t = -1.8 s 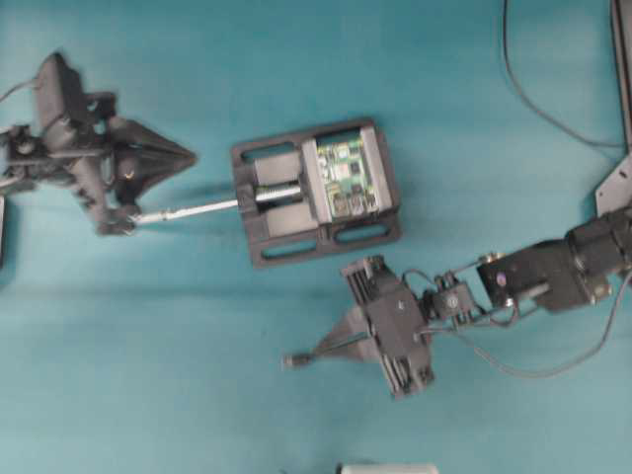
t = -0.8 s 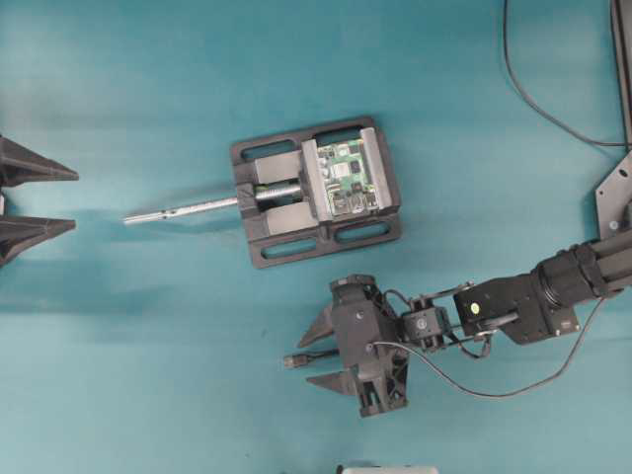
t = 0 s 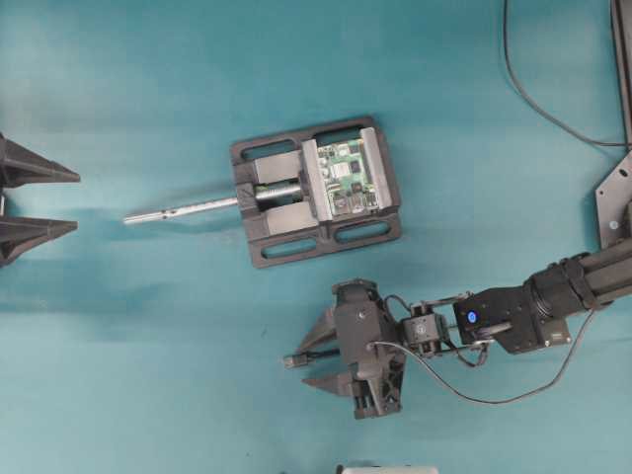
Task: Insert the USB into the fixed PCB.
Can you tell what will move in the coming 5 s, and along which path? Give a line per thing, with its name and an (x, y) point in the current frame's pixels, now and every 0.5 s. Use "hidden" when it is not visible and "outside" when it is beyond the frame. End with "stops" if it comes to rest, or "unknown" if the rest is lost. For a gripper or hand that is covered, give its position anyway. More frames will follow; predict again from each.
black USB cable plug: (297, 359) (291, 359) (284, 358) (278, 358) (310, 329) (343, 299) (371, 274) (375, 265) (384, 254) (386, 250) (384, 242)
robot's right gripper: (309, 360) (313, 340) (310, 345) (314, 352) (341, 343) (360, 310) (387, 282) (390, 279) (397, 274) (395, 270) (392, 261)

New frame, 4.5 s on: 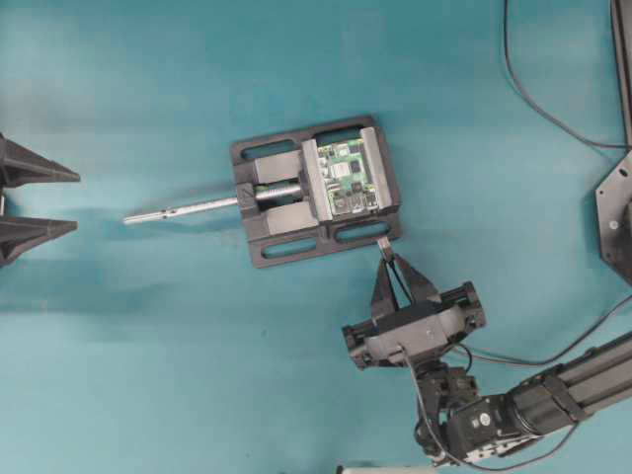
black USB cable plug: (386, 250) (384, 242) (382, 235) (381, 229) (380, 222) (376, 219) stops
robot's right gripper: (395, 269) (392, 261) (390, 253) (387, 242) (387, 239) (383, 238) (385, 238) (385, 238) (382, 235) (380, 234) (377, 233)

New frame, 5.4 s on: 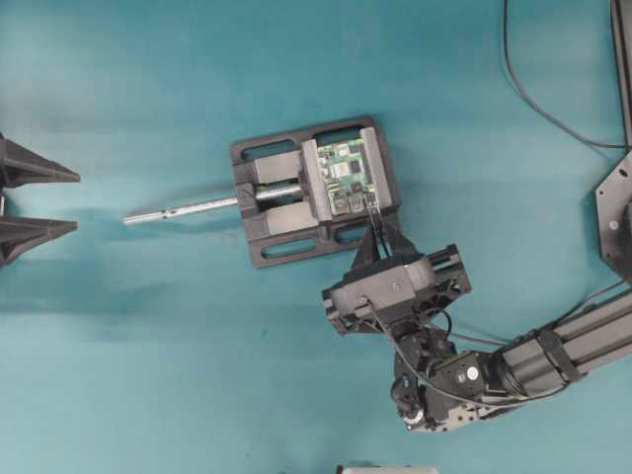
robot's right gripper: (377, 232) (377, 229) (376, 227) (369, 225) (368, 221) (368, 221) (368, 221) (369, 225) (371, 242) (378, 243) (413, 231)

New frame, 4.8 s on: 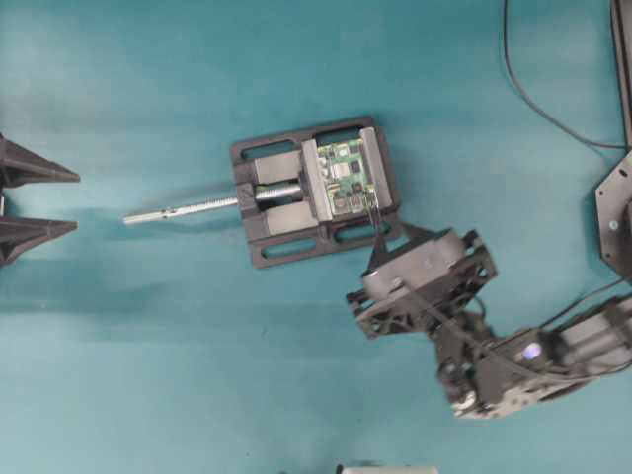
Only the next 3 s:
robot's right gripper: (394, 235) (442, 214) (460, 209) (542, 171) (550, 189) (556, 237) (555, 233)

